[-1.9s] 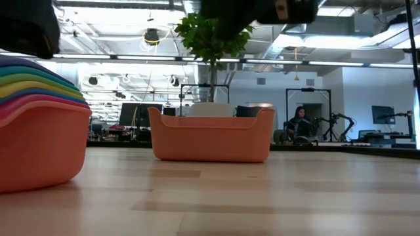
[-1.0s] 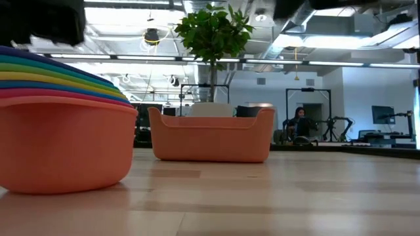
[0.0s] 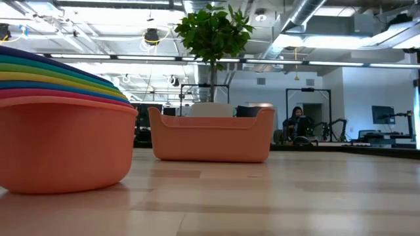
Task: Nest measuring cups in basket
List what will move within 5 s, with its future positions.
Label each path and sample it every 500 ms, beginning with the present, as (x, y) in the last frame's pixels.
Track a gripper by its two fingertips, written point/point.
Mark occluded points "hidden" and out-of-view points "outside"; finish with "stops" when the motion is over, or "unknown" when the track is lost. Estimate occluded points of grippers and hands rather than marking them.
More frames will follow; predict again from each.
nested rainbow measuring cups: (60, 123) (60, 123) (60, 123) (60, 123) (60, 122) (70, 117) (73, 119) (77, 121) (80, 122) (88, 123) (93, 124)
robot's left gripper: outside outside outside outside outside (27, 85)/(27, 85) outside (33, 86)/(33, 86) outside (39, 101)/(39, 101) (43, 94)/(43, 94)
robot's right gripper: outside outside outside/(160, 37) (11, 16)/(58, 146) outside/(51, 167) outside/(31, 145) outside/(48, 171) outside/(51, 170) outside/(51, 168) outside/(49, 170) outside/(51, 164)

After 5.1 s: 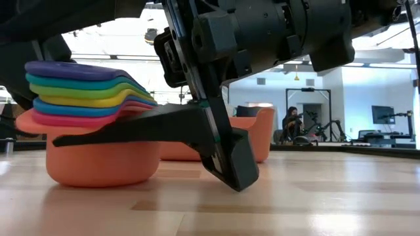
nested rainbow measuring cups: (94, 124) (88, 103) (85, 87) (80, 60) (116, 45) (188, 41) (227, 33) (222, 60) (198, 64) (195, 85) (182, 96)
orange plastic basket: (211, 136) (211, 136) (211, 136) (211, 136) (211, 136) (211, 136) (211, 136) (205, 136) (190, 136) stops
robot's left gripper: (43, 94)/(43, 94) (43, 94)/(43, 94) (45, 81)/(45, 81) (39, 44)/(39, 44) (75, 19)/(75, 19) (81, 30)/(81, 30) (83, 33)/(83, 33) (90, 35)/(90, 35) (93, 43)/(93, 43) (106, 53)/(106, 53) (115, 61)/(115, 61)
robot's right gripper: outside/(50, 161) outside/(32, 125) (4, 63)/(21, 101) outside/(4, 55) outside/(47, 2) (160, 16)/(157, 35) (202, 7)/(202, 24) (192, 60)/(193, 74) (166, 47)/(167, 61) (167, 70)/(169, 81) (154, 76)/(155, 88)

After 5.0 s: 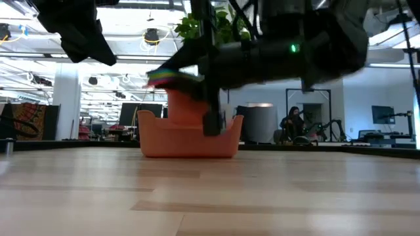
nested rainbow measuring cups: (182, 96) (171, 99) (169, 103) (169, 106) (168, 106) (164, 106) (161, 102) (168, 103) (175, 105) (181, 113) (188, 123)
orange plastic basket: (190, 136) (190, 136) (190, 136) (190, 136) (190, 136) (188, 136) (182, 134) (180, 134) stops
robot's left gripper: (115, 61)/(115, 61) (111, 62)/(111, 62) (110, 63)/(110, 63) (105, 68)/(105, 68) (102, 68)/(102, 68) (101, 68)/(101, 68) (99, 68)/(99, 68) (98, 68)/(98, 68) (88, 65)/(88, 65) (81, 62)/(81, 62) (81, 62)/(81, 62)
robot's right gripper: (154, 76)/(155, 88) (142, 73)/(142, 86) (148, 93)/(148, 104) (151, 89)/(149, 107) (147, 81)/(144, 100) (141, 80)/(137, 99) (138, 74)/(133, 94) (145, 73)/(141, 95) (165, 77)/(163, 95) (176, 95)/(177, 113) (180, 104)/(180, 122)

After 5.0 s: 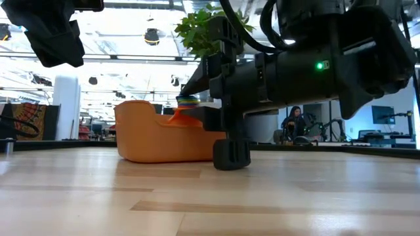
nested rainbow measuring cups: (188, 123) (184, 123) (182, 123) (181, 128) (180, 133) (180, 136) (180, 136) (189, 136) (196, 136) (196, 136) (154, 135)
orange plastic basket: (178, 134) (178, 134) (178, 134) (176, 134) (173, 134) (172, 134) (173, 134) (183, 134) (189, 134) (189, 134) (150, 134)
robot's left gripper: (81, 62)/(81, 62) (81, 62)/(81, 62) (78, 61)/(78, 61) (75, 58)/(75, 58) (76, 55)/(76, 55) (73, 61)/(73, 61) (88, 125)/(88, 125) (128, 126)/(128, 126) (143, 126)/(143, 126) (150, 127)/(150, 127) (150, 126)/(150, 126)
robot's right gripper: (180, 104)/(180, 122) (170, 99)/(166, 125) (159, 99)/(156, 124) (157, 99)/(155, 122) (149, 95)/(147, 122) (159, 66)/(155, 92) (182, 23)/(179, 49) (203, 59)/(210, 80) (228, 95)/(238, 105) (217, 128)/(223, 135) (235, 116)/(241, 125)

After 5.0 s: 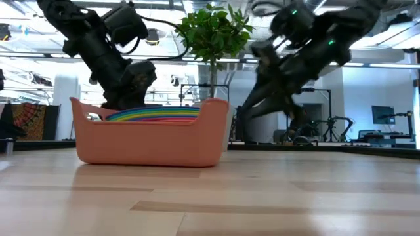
nested rainbow measuring cups: (154, 135) (155, 135) (187, 134) (201, 134) stops
orange plastic basket: (150, 134) (150, 134) (188, 135) (201, 135) stops
robot's left gripper: (150, 126)/(150, 126) (126, 128)/(126, 128) (147, 137)/(147, 137) (168, 93)/(168, 93) outside outside (159, 5)/(159, 5) (148, 46)/(148, 46) (141, 55)/(141, 55) (121, 46)/(121, 46) (113, 60)/(113, 60)
robot's right gripper: (235, 116)/(241, 125) (278, 101)/(282, 110) (296, 102)/(299, 111) (311, 8)/(308, 21) outside outside (336, 8)/(336, 8) (345, 17)/(345, 17) (348, 31)/(348, 31) (347, 35)/(346, 36) (339, 44)/(338, 46)

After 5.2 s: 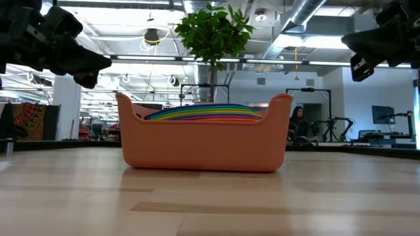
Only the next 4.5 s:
robot's left gripper: (109, 60)/(109, 60) (105, 66)/(105, 66) stops
robot's right gripper: (341, 46)/(340, 47) (346, 54)/(345, 56) (341, 57)/(338, 60) stops

